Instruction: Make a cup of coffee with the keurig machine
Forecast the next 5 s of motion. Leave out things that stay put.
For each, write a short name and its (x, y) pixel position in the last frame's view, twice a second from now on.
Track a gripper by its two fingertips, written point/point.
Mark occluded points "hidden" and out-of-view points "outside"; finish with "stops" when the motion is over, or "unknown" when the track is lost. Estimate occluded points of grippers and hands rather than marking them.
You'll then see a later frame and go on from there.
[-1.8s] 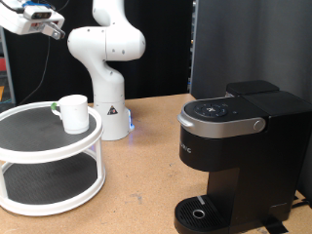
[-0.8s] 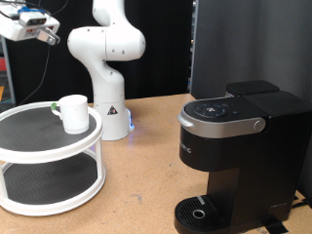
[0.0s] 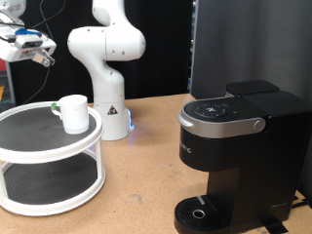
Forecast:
white mug with green-marked handle: (73, 114) (73, 114) (73, 114) (73, 114) (73, 114) (73, 114) (73, 114) (74, 113) (74, 112) (74, 103) (75, 79)
gripper: (52, 56)/(52, 56) (51, 68)/(51, 68) (53, 80)/(54, 80) (54, 88)/(59, 86) (50, 98)/(63, 93) (50, 106)/(65, 99) (51, 111)/(65, 102) (53, 113)/(67, 104) (57, 111)/(65, 106) (60, 108)/(61, 107) (60, 94)/(62, 93)

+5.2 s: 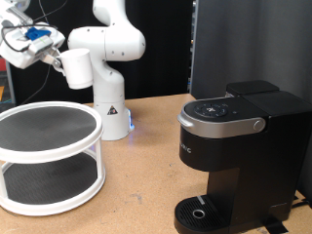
white mug with green-marked handle: (76, 69) (80, 71) (101, 83) (112, 92) (123, 100) (133, 111) (140, 127) (146, 144) (154, 157) (162, 165) (171, 172)
gripper: (62, 83)/(63, 82) (61, 62)/(63, 61) (72, 71)/(73, 70) (93, 83)/(94, 81) (110, 90)/(111, 89) (114, 93)/(116, 92) (119, 109)/(121, 108) (129, 125)/(130, 123) (134, 141)/(135, 140) (140, 154)/(142, 152) (147, 160)/(148, 159)

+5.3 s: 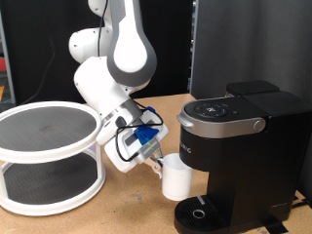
white mug with green-marked handle: (176, 176) (189, 177) (195, 182) (196, 190) (196, 197) stops
gripper: (153, 164)/(154, 162) (164, 167)/(166, 166) (176, 168)/(177, 166) (181, 173)/(182, 172) (182, 180)/(183, 179) (178, 185)/(183, 178) (161, 178)/(171, 160) (150, 158)/(159, 140) (151, 151)/(160, 134) (160, 124)/(170, 107) (163, 97)/(173, 80)

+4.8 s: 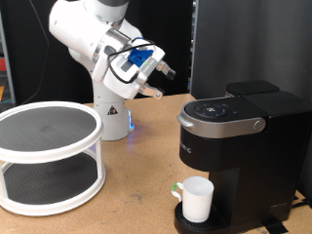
gripper: (162, 106)/(173, 89) (163, 96)/(173, 79) (166, 91)/(175, 74) (167, 84)/(175, 69) (182, 74)/(176, 63) (184, 75)/(173, 65) (185, 71)/(167, 63) (194, 66)/(174, 58) (213, 56)/(193, 49) (223, 52)/(201, 46) (227, 55)/(205, 49)

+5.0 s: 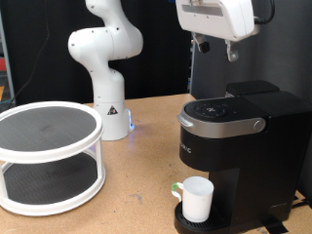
gripper: (227, 55)/(205, 49) (229, 62)/(206, 54) (219, 73)/(205, 67) (209, 88)/(207, 87) (206, 99)/(206, 99) (209, 101)/(209, 101) (210, 107)/(210, 107) (211, 109)/(211, 109) (209, 109)/(209, 109) (203, 109)/(203, 108) (203, 110)/(203, 110)

